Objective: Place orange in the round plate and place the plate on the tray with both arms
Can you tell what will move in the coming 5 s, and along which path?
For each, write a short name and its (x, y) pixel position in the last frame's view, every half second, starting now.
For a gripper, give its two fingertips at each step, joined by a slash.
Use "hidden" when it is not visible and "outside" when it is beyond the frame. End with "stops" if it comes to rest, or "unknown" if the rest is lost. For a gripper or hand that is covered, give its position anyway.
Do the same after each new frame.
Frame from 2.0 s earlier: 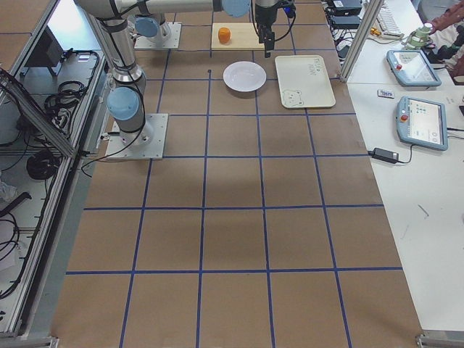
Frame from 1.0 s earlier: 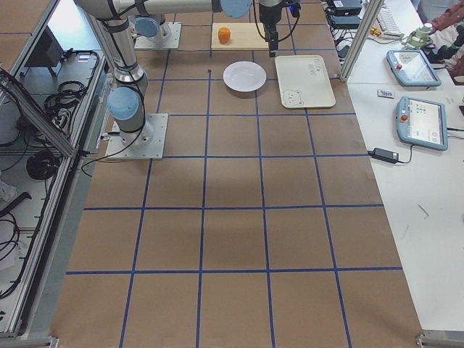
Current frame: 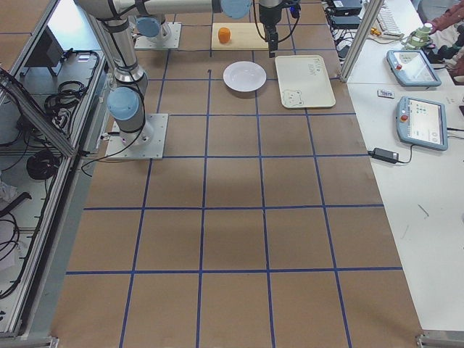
orange: (225, 35) (225, 35) (225, 35) (230, 32) (238, 30) (246, 47) (246, 65) (245, 70) (245, 72) hidden hidden
left gripper: outside (225, 21)/(228, 15) (222, 35)/(227, 28) (228, 37)/(232, 29) (237, 35)/(238, 28) (248, 52)/(243, 46) (249, 70)/(242, 63) (254, 62)/(245, 55) (260, 45)/(251, 39) outside outside
right gripper: (272, 57)/(270, 50) (272, 58)/(270, 51) (272, 58)/(270, 51) (272, 58)/(270, 51) (272, 58)/(270, 51) (272, 59)/(270, 51) (272, 59)/(270, 51) (273, 57)/(271, 50) (273, 57)/(272, 50) (267, 69)/(266, 62) (257, 84)/(256, 76)

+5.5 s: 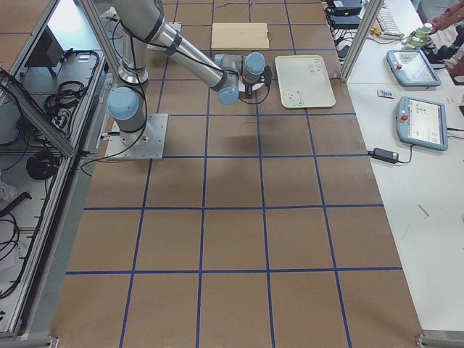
white round plate: (244, 76) (244, 76) (244, 76) (244, 76) (248, 73) (253, 70) (263, 69) (282, 73) (301, 76) (304, 78) (304, 79)
right gripper: (247, 98)/(247, 89) (244, 99)/(245, 90) (243, 97)/(244, 89) (244, 93)/(244, 89) (249, 90)/(249, 86) (254, 87)/(253, 83) (264, 87)/(264, 82) (282, 90)/(282, 85) (300, 93)/(300, 88) (301, 101)/(303, 92) (292, 92)/(294, 83)

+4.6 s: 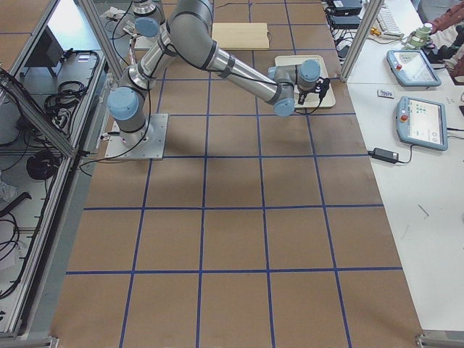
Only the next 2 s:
right gripper: (301, 103)/(303, 93) (290, 89)/(291, 80) (278, 75)/(279, 66) (269, 64)/(269, 56) (260, 55)/(259, 47)

